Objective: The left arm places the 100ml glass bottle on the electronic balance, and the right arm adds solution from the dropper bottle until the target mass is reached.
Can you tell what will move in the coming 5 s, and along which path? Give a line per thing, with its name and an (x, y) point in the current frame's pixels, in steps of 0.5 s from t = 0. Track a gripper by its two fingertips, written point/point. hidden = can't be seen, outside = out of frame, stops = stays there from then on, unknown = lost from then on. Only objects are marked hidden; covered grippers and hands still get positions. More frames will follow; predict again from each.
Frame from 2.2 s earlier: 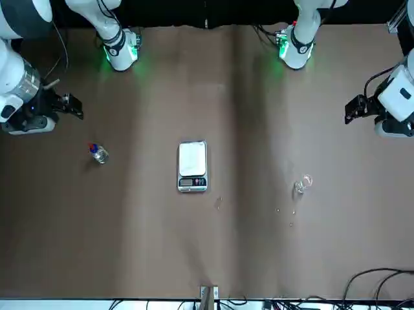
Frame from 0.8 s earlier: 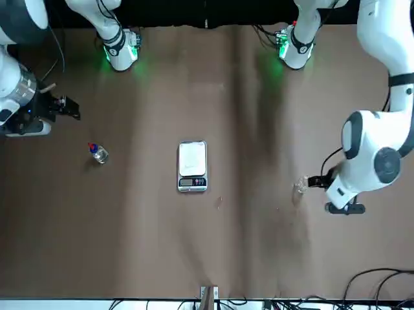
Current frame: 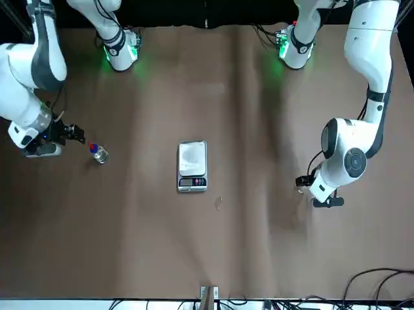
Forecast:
clear glass bottle: (303, 185) (303, 185) (303, 185) (303, 185) (285, 187) (254, 178) (228, 170) (207, 164) (199, 161) (195, 160) (194, 157)
left gripper: (84, 143)/(85, 138) (87, 145)/(88, 139) (90, 146)/(92, 140) (93, 148)/(95, 141) (93, 148)/(96, 141) (92, 148)/(94, 142) (92, 148)/(94, 144) stops
right gripper: (298, 187)/(296, 179) (299, 186)/(297, 179) (300, 185)/(298, 178) (300, 185)/(299, 178) (283, 185)/(280, 179) (254, 177)/(249, 172) (230, 168)/(225, 166) (210, 162)/(203, 160) (203, 159)/(196, 158) (199, 157)/(191, 157) (198, 156)/(190, 156)

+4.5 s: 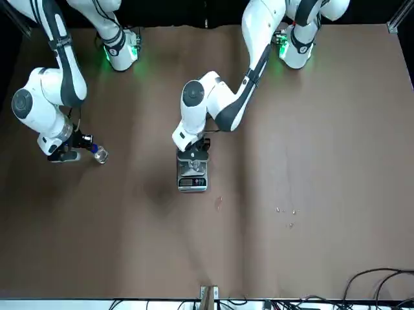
left gripper: (91, 149)/(92, 145) (91, 149)/(92, 145) (91, 149)/(92, 145) (91, 149)/(92, 145) (91, 149)/(92, 145) (91, 149)/(92, 145) (90, 149)/(91, 145) (87, 148)/(89, 145) (86, 148)/(87, 145) (84, 148)/(85, 145) (82, 146)/(83, 143)
right gripper: (199, 157)/(191, 157) (198, 155)/(190, 155) (199, 155)/(190, 155) (200, 158)/(192, 154) (232, 167)/(228, 158) (289, 167)/(287, 158) (326, 153)/(325, 146) (340, 148)/(339, 141) stops

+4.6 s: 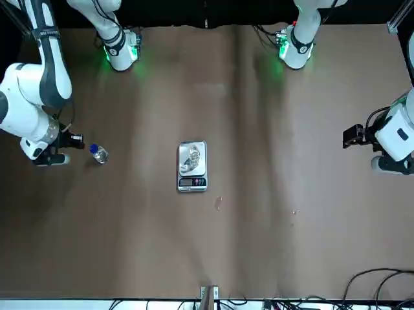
dropper with red bulb: (89, 149) (87, 147) (86, 145) (85, 143) (91, 137) (97, 132) (104, 129) (116, 127) (130, 126) (145, 125) (160, 125)
left gripper: (83, 148)/(85, 145) (81, 146)/(82, 143) (79, 144)/(80, 141) (77, 142)/(78, 138) (83, 136)/(85, 132) (89, 132)/(90, 127) (96, 129)/(97, 124) (107, 127)/(108, 121) (122, 125)/(124, 120) (138, 123)/(140, 118) (153, 123)/(156, 118)
right gripper: (343, 149)/(343, 141) (342, 147)/(342, 139) (341, 145)/(341, 137) (340, 143)/(340, 135) (341, 141)/(340, 133) stops

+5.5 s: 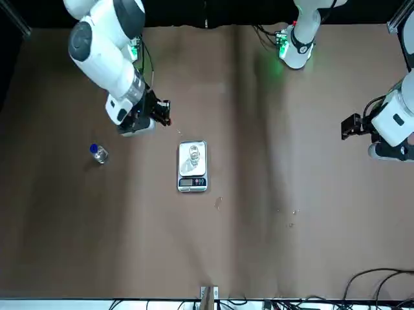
dropper with red bulb: (175, 129) (180, 137) (185, 145) (187, 147) (188, 148) (188, 149) (188, 149) (188, 149) (188, 149) (188, 149) (172, 144)
left gripper: (168, 125)/(171, 121) (173, 134)/(176, 130) (179, 142)/(182, 139) (182, 144)/(185, 141) (184, 145)/(187, 142) (183, 146)/(186, 143) (183, 147)/(186, 144) (184, 147)/(186, 144) (184, 147)/(186, 144) (183, 147)/(186, 143) (166, 143)/(169, 139)

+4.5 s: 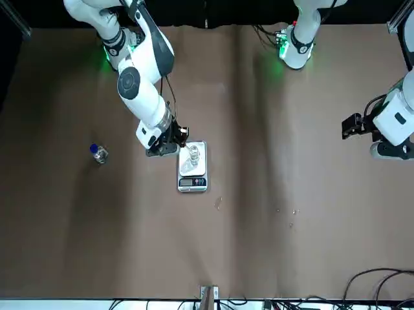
dropper with red bulb: (188, 149) (171, 144) (154, 139) (133, 136) (102, 139) (89, 140) (84, 144) (81, 145) (82, 145) stops
left gripper: (183, 147)/(186, 143) (165, 142)/(167, 139) (147, 138)/(149, 134) (125, 136)/(127, 131) (93, 138)/(95, 134) (80, 139)/(82, 134) (76, 142)/(79, 138) (72, 143)/(75, 139) (75, 142)/(77, 139) (78, 141)/(80, 138) (79, 142)/(82, 139)

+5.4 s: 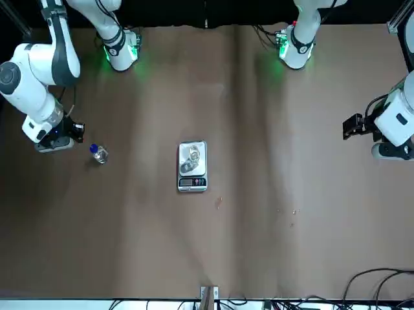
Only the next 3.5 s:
dropper with red bulb: (86, 147) (88, 148) (91, 149) (93, 150) stops
left gripper: (80, 143)/(83, 139) (82, 145)/(85, 142) (85, 146)/(88, 143) (90, 142)/(92, 136) (93, 138)/(96, 131) (88, 127)/(90, 120) (75, 107)/(77, 100) (66, 95)/(67, 88)

